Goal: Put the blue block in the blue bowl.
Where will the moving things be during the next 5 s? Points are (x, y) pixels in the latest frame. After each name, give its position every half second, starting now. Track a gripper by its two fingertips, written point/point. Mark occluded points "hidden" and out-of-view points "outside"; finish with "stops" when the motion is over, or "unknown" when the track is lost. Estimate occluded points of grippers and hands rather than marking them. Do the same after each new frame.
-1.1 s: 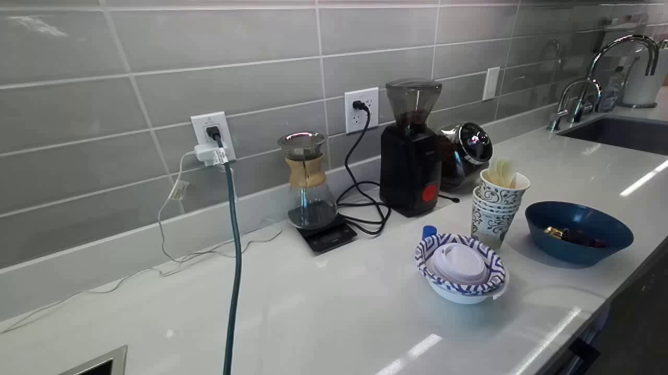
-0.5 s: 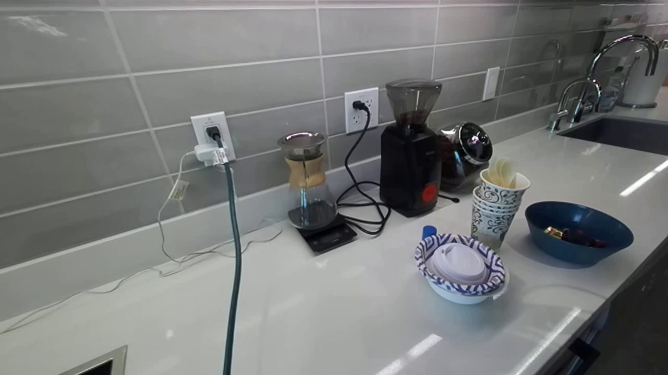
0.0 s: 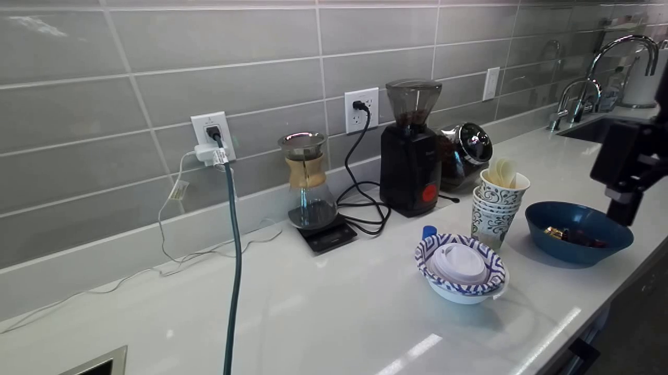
blue cylindrical block: (429, 241) (429, 241) (429, 241) (429, 241) (429, 241) (429, 241) (429, 241) (431, 240) (486, 225) (542, 210) (595, 197)
gripper: outside/(622, 220) (583, 189)/(509, 202) (492, 196)/(430, 203) (451, 197)/(401, 205) (446, 200)/(403, 207) (445, 215)/(406, 220) (441, 231)/(411, 234) (433, 236)/(420, 237) (439, 209)/(425, 211) (494, 184)/(477, 187) (613, 192)/(589, 194)

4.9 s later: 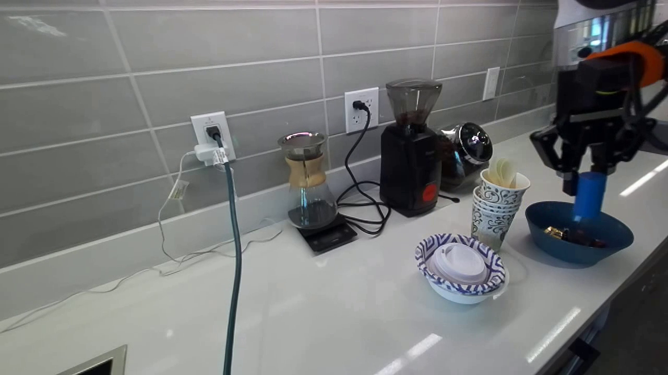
blue cylindrical block: (590, 197) (628, 200) (601, 195) (569, 191) (561, 201) (557, 214) (547, 227) stops
gripper: (597, 191)/(574, 193) (637, 195)/(611, 197) (596, 185)/(574, 187) (572, 186)/(553, 185) (567, 200)/(550, 198) (568, 210)/(551, 208) (583, 204)/(543, 197) (647, 176)/(591, 170) outside outside outside

